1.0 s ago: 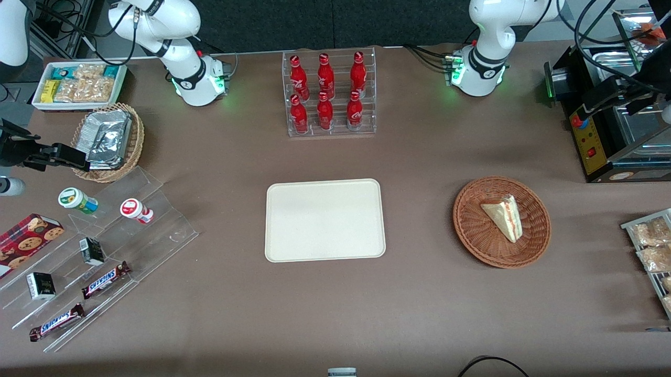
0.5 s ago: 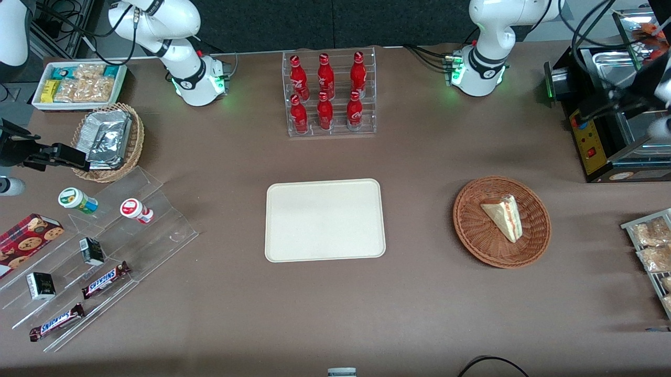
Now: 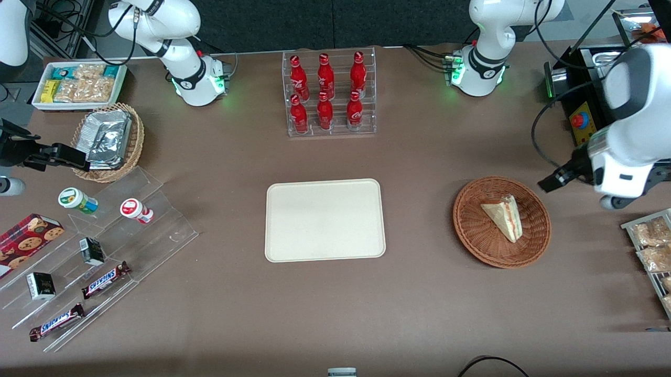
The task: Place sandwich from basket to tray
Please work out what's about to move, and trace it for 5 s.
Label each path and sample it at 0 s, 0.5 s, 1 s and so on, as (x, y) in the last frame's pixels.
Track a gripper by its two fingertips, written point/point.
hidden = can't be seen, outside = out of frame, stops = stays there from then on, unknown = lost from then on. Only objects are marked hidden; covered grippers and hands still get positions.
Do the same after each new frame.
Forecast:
triangular sandwich: (504, 217) (504, 217) (504, 217) (504, 217) (504, 217) (502, 213) (445, 215) (380, 217) (343, 216) stops
gripper: (542, 186)/(569, 165) (517, 206)/(536, 185) (508, 212)/(525, 193) (498, 214)/(515, 196) (496, 215)/(508, 202) (498, 204)/(505, 199) (444, 189)/(449, 187) (369, 199)/(374, 197) (341, 201)/(346, 200) (338, 203)/(343, 202) (329, 206)/(348, 203)

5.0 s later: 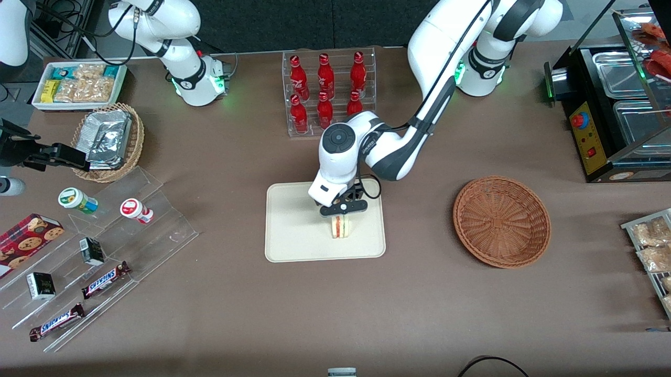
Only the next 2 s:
gripper: (328, 207)/(348, 203) (353, 204)/(386, 193) (441, 177)/(477, 157) (536, 124)/(581, 110) (576, 80)/(622, 79)

